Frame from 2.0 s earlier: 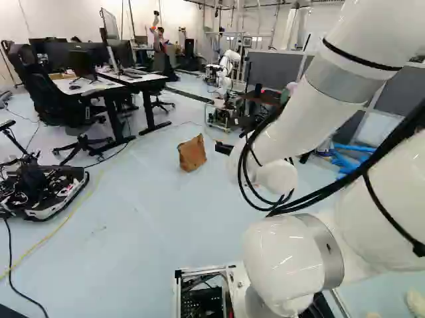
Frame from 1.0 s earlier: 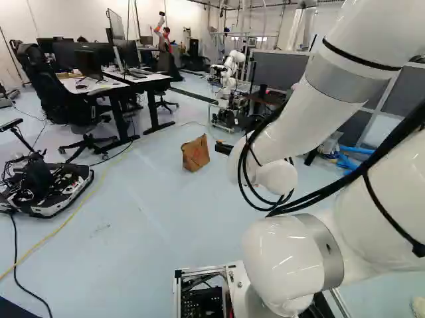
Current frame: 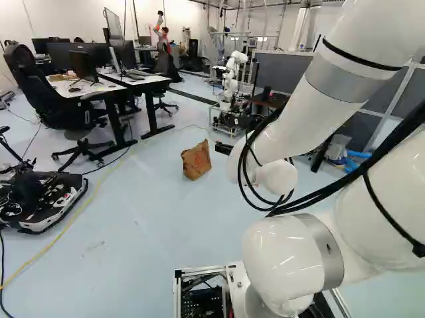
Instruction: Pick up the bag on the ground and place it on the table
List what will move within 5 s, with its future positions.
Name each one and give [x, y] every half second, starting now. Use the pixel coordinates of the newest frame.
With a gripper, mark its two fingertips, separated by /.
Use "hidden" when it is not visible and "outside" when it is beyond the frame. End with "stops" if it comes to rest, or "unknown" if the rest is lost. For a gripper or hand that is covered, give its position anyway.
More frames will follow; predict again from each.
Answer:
brown paper bag: [197, 160] [199, 167] [203, 174] [206, 181] [202, 192] [201, 203] [204, 211] [207, 217] stops
robot's right gripper: [220, 143]/[249, 142] [220, 143]/[249, 142] [220, 143]/[249, 142] [220, 143]/[249, 142] [220, 143]/[249, 142] [220, 143]/[249, 142] [220, 143]/[249, 142] [219, 142]/[247, 141] [216, 139]/[244, 138] [210, 145]/[236, 143] [203, 151]/[228, 150]

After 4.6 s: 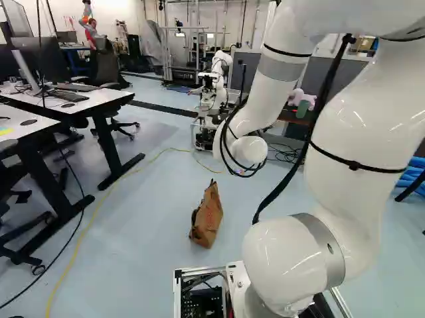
robot's right gripper: [209, 146]/[234, 144] [202, 153]/[226, 151] [196, 158]/[219, 156] [196, 165]/[218, 164] [197, 173]/[219, 174] [198, 179]/[220, 186] [199, 184]/[219, 195] [199, 189]/[219, 199] [199, 191]/[217, 201] [196, 193]/[214, 203] [192, 198]/[210, 206]

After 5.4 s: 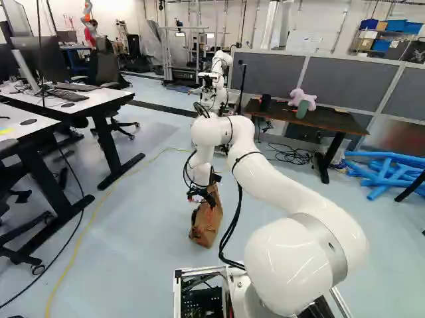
robot's right gripper: [192, 204]/[210, 212] [192, 209]/[210, 217] [197, 214]/[204, 217] [200, 215]/[201, 216] [200, 217]/[201, 217] [200, 218]/[201, 218] [200, 217]/[201, 217] [201, 215]/[202, 216] [201, 214]/[202, 214] [202, 212]/[203, 213] [212, 210]/[213, 210]

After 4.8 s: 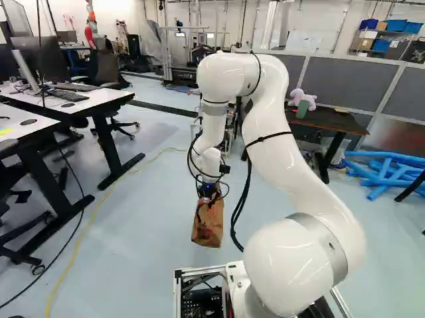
brown paper bag: [209, 217] [219, 215] [223, 212] [227, 208] [230, 204] [231, 201] [234, 198] [237, 194] [240, 190] [242, 183] [244, 176]
robot's right gripper: [208, 211]/[209, 211] [218, 209]/[219, 209] [224, 205]/[225, 205] [226, 200]/[227, 201] [229, 195]/[230, 196] [230, 191]/[231, 192] [233, 189]/[234, 189] [236, 185]/[237, 185] [239, 181]/[240, 182] [243, 176]/[244, 177] [244, 169]/[246, 170]

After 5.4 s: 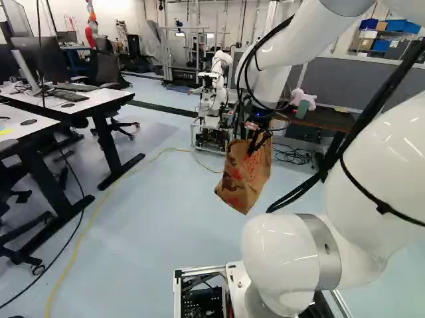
brown paper bag: [245, 171] [245, 162] [246, 153] [248, 144] [248, 138] stops
robot's right gripper: [244, 160]/[246, 161] [245, 151]/[246, 151] [246, 142]/[247, 143] [247, 133]/[248, 134] [247, 127]/[249, 127] stops

